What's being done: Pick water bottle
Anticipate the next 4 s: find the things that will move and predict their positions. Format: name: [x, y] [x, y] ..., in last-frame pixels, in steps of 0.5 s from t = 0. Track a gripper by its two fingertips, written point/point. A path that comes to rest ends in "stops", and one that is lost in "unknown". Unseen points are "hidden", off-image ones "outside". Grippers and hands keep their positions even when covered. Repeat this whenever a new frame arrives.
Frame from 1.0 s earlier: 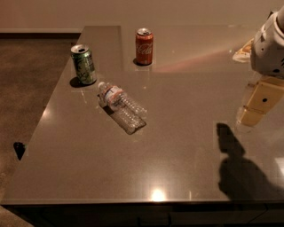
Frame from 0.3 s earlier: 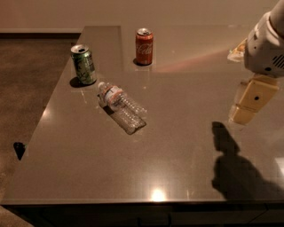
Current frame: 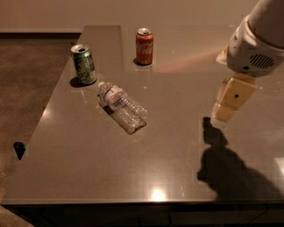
clear plastic water bottle: [122, 101] [122, 101] [122, 101] [122, 101] [122, 101] [124, 99] [126, 98] [127, 80] [124, 57]
robot gripper: [217, 125]/[217, 60] [181, 119]/[190, 64] [143, 113]/[158, 64] [124, 115]/[146, 73] [106, 118]/[135, 82] [115, 115]/[134, 88] [123, 111]/[132, 94] [126, 92]/[134, 77] [126, 71]/[132, 57]

